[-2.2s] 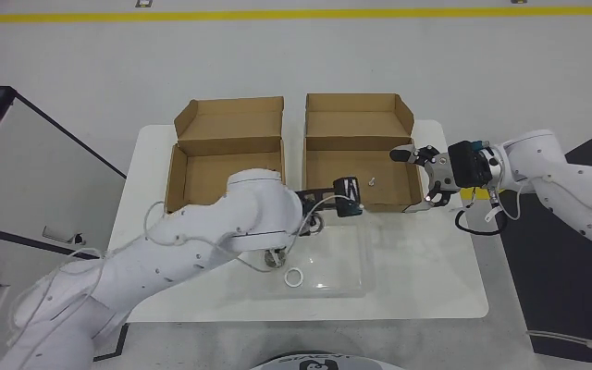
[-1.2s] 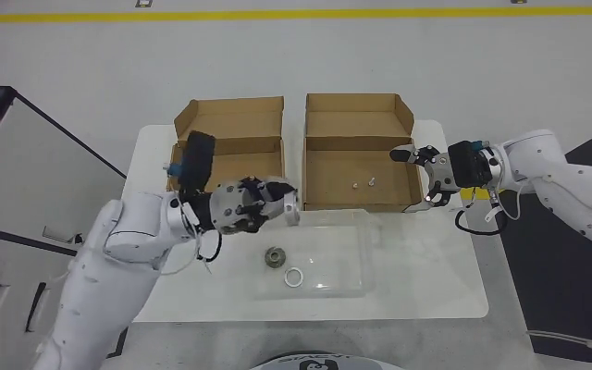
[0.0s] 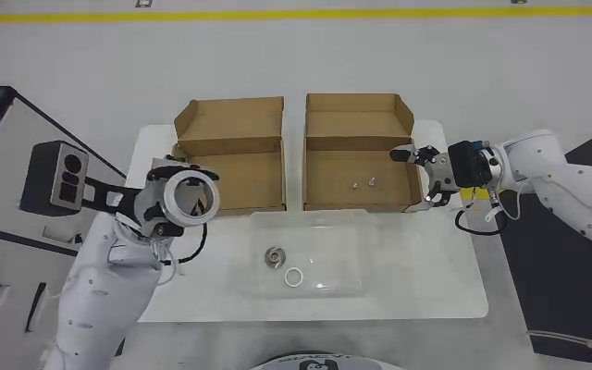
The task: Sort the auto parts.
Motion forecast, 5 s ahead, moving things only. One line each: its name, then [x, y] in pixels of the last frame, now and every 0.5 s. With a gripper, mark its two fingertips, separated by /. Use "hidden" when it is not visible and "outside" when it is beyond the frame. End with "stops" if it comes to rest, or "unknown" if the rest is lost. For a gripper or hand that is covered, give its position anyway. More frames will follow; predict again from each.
white plastic ring: [191, 198] [198, 197] [174, 204] [206, 220] [202, 223] [190, 225] [229, 198] [292, 158] [303, 154] [289, 157] [263, 166]
robot's left gripper: [197, 172]/[197, 174] [236, 180]/[236, 181] [148, 175]/[148, 177] [233, 197]/[233, 200] [196, 193]/[196, 195] [196, 197]/[196, 199] [218, 145]/[218, 147] [293, 146]/[294, 147] [309, 143]/[310, 144] [285, 140]/[285, 141] [264, 159]/[264, 159]

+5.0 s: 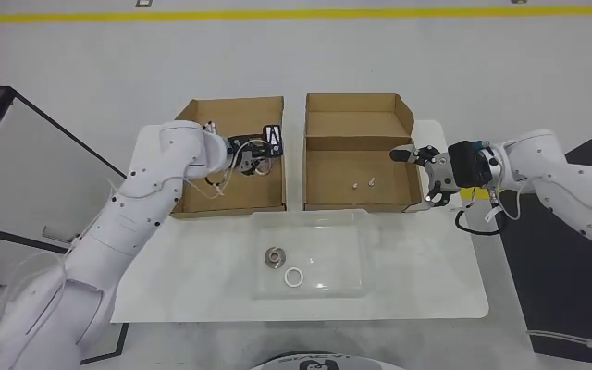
white plastic ring: [263, 166] [257, 179] [255, 179] [255, 179] [255, 179] hidden hidden [255, 179] stops
robot's left gripper: [264, 159]/[264, 159] [259, 172]/[259, 173] [256, 173]/[256, 173] [256, 163]/[256, 180] [258, 132]/[260, 182] [272, 140]/[270, 199] [289, 183]/[278, 244] [296, 213]/[280, 274] [297, 214]/[282, 276] [304, 213]/[294, 276] [305, 223]/[295, 284]

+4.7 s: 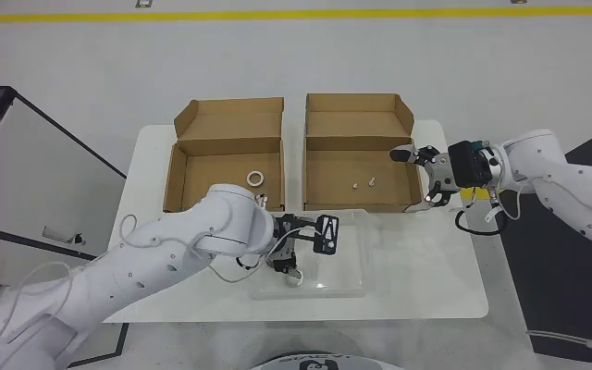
white plastic ring: [293, 277] [293, 277] [293, 277] [293, 277] [293, 277] [293, 277] [293, 277] [293, 276] [294, 265] [297, 231] [302, 201]
robot's left gripper: [306, 219]/[296, 281] [305, 227]/[295, 284] [301, 245]/[297, 274] [302, 258]/[299, 282] [301, 258]/[299, 278] [301, 261]/[298, 278] [298, 257]/[295, 278] [295, 260]/[292, 277] [294, 260]/[294, 261] [297, 221]/[297, 222] [307, 187]/[307, 189]

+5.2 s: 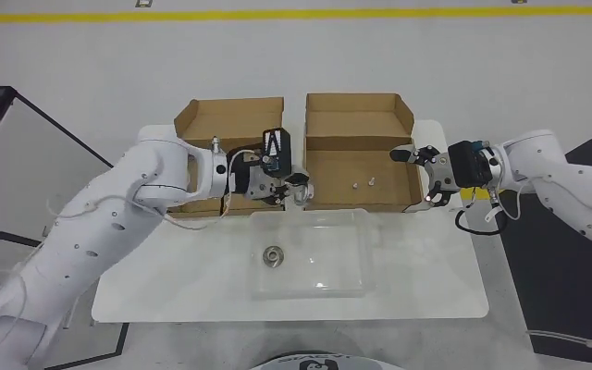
white plastic ring: [304, 193] [300, 194] [278, 196] [270, 205] [255, 205] [204, 211] [252, 214] [217, 210] [164, 194] [213, 207] [179, 198]
robot's left gripper: [307, 184]/[307, 185] [308, 177]/[308, 180] [277, 181]/[278, 183] [273, 187]/[274, 190] [267, 189]/[268, 192] [198, 185]/[200, 188] [247, 191]/[249, 195] [190, 181]/[192, 184] [155, 166]/[157, 170] [206, 182]/[208, 185] [171, 170]/[172, 174]

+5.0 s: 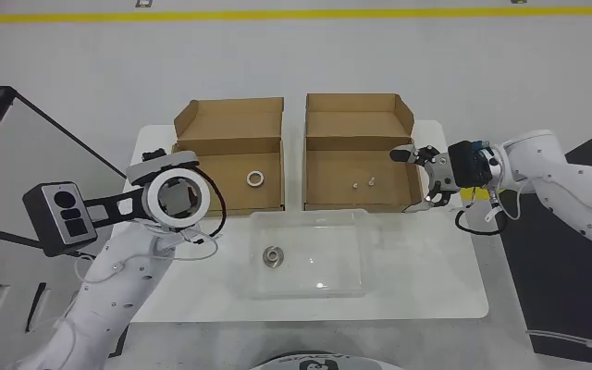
white plastic ring: [179, 198] [179, 198] [196, 187] [226, 169] [256, 151] [253, 153] [238, 166] [234, 180] [233, 186] stops
robot's left gripper: [171, 170]/[172, 174] [171, 170]/[172, 174] [232, 128]/[234, 131] [304, 135]/[305, 137] [285, 128]/[285, 130] [259, 148]/[259, 149] [242, 161]/[242, 162] [239, 178]/[239, 179] [241, 179]/[240, 180] [244, 172]/[234, 190] [251, 144]/[233, 190]

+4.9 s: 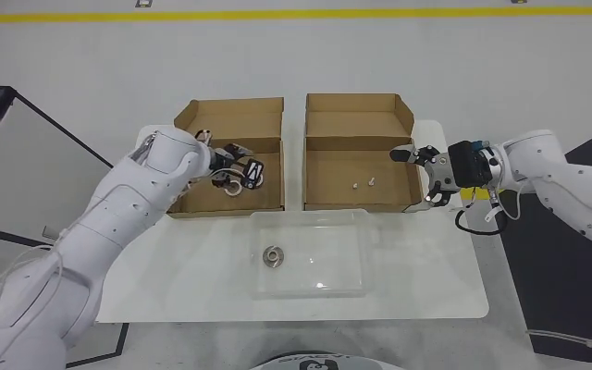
robot's left gripper: [249, 147]/[230, 192] [272, 150]/[253, 203] [297, 179]/[274, 236] [298, 181]/[274, 237] [307, 195]/[283, 253] [311, 207]/[285, 264] [319, 220]/[292, 278] [308, 232]/[282, 285] [288, 246]/[274, 272] [282, 240]/[270, 264] [287, 238]/[275, 262]

